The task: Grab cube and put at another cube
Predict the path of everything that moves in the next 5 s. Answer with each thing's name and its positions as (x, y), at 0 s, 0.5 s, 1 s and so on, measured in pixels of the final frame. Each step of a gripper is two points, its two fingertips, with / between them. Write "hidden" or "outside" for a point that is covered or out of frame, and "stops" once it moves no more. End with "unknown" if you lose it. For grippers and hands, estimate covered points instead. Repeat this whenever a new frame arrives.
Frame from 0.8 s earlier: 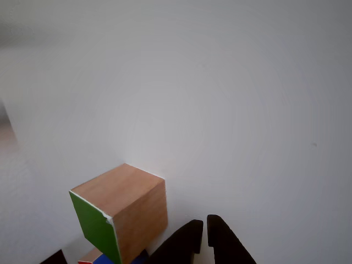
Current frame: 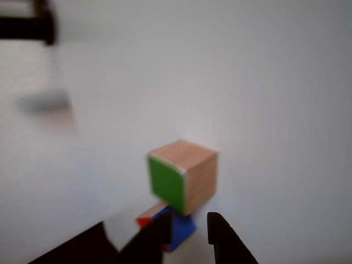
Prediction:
wooden cube with green face: (183, 175) (170, 163) (158, 150) (148, 158) (141, 197) (141, 223) (151, 232) (153, 233) (153, 233) (153, 233) (147, 223)
black robot gripper: (169, 212)/(211, 213) (118, 218)/(211, 213) (67, 223)/(212, 213) (37, 226)/(212, 212) (37, 226)/(212, 213) (50, 225)/(212, 213) (83, 221)/(212, 213) (90, 221)/(212, 212) (90, 221)/(212, 212) (90, 221)/(212, 212) (77, 220)/(212, 212)

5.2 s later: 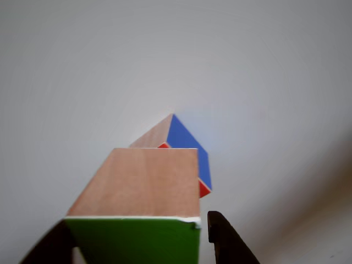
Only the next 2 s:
wooden cube with green face: (142, 217) (102, 162) (222, 181) (131, 237) (71, 263)
black robot gripper: (68, 219)/(212, 212) (36, 226)/(212, 211) (71, 219)/(211, 213) (159, 220)/(211, 215) (199, 221)/(211, 215)

